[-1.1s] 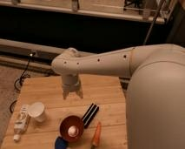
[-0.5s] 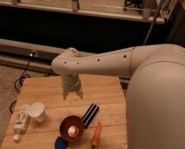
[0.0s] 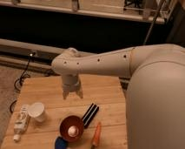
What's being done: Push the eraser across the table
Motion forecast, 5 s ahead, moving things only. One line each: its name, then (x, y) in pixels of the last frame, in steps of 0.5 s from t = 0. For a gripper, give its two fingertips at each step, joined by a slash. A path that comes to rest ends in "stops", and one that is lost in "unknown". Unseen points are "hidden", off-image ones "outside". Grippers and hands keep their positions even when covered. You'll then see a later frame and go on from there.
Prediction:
black eraser with white stripes: (90, 116) (90, 116) (90, 116) (90, 116) (90, 116) (90, 116) (87, 114) (82, 113) (77, 109) (73, 105) (69, 101)
robot's right gripper: (65, 98)/(83, 96) (65, 98)/(83, 96) (66, 97)/(84, 94) (82, 99)/(99, 93) (92, 113)/(107, 107) (94, 117)/(108, 110) (87, 117)/(101, 109) (82, 113)/(95, 106) (78, 108)/(90, 100) (74, 104)/(86, 97) (69, 102)/(81, 94)

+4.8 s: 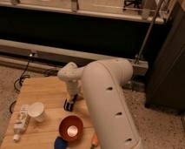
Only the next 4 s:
black eraser with white stripes: (71, 103) (66, 100) (63, 98) (59, 97) (55, 95) (52, 94) (50, 94) (49, 94) (44, 92)
robot's right gripper: (71, 102)/(83, 95) (66, 101)/(78, 93) (62, 100)/(74, 92) (58, 98)/(70, 90) (55, 94)/(68, 87) (57, 93)/(69, 86) (58, 94)/(70, 86) (56, 95)/(68, 87) (49, 94)/(61, 86)

